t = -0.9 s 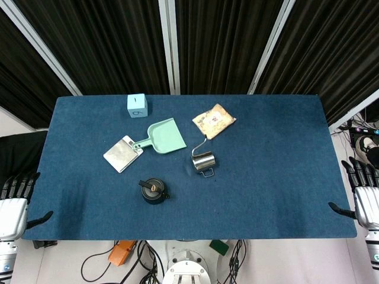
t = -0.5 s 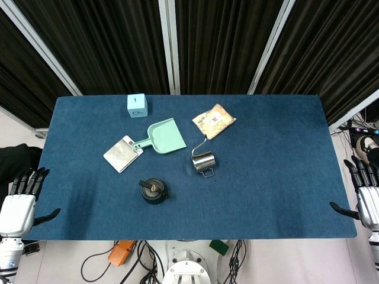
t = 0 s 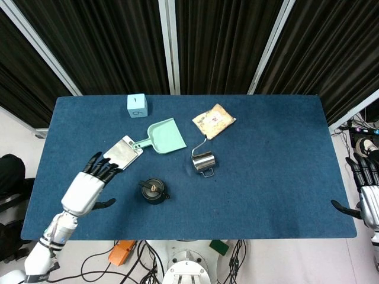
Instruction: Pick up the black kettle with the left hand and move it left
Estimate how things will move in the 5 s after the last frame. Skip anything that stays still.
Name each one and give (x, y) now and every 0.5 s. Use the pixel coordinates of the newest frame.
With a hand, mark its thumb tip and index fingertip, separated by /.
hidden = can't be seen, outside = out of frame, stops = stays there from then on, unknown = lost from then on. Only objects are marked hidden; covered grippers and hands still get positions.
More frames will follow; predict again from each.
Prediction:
black kettle: (154, 191) (154, 191) (154, 191) (154, 191) (154, 191) (154, 191) (154, 191) (153, 191) (146, 190) (140, 185) (134, 179)
left robot hand: (115, 200)/(121, 170) (156, 206)/(163, 176) (161, 205)/(163, 179) (162, 204)/(162, 183) (162, 206)/(158, 186) (169, 209)/(157, 188) (170, 204)/(155, 188) (168, 202)/(153, 188) (162, 197)/(147, 186) (155, 182)/(141, 178) (146, 172)/(134, 173)
right robot hand: (332, 201)/(346, 157) (333, 202)/(348, 160) (332, 202)/(346, 159) (331, 202)/(345, 159) (330, 202)/(344, 160) (330, 202)/(345, 160) (331, 202)/(346, 160) (332, 202)/(347, 160) (334, 202)/(350, 160) (336, 201)/(353, 159) (337, 200)/(354, 157)

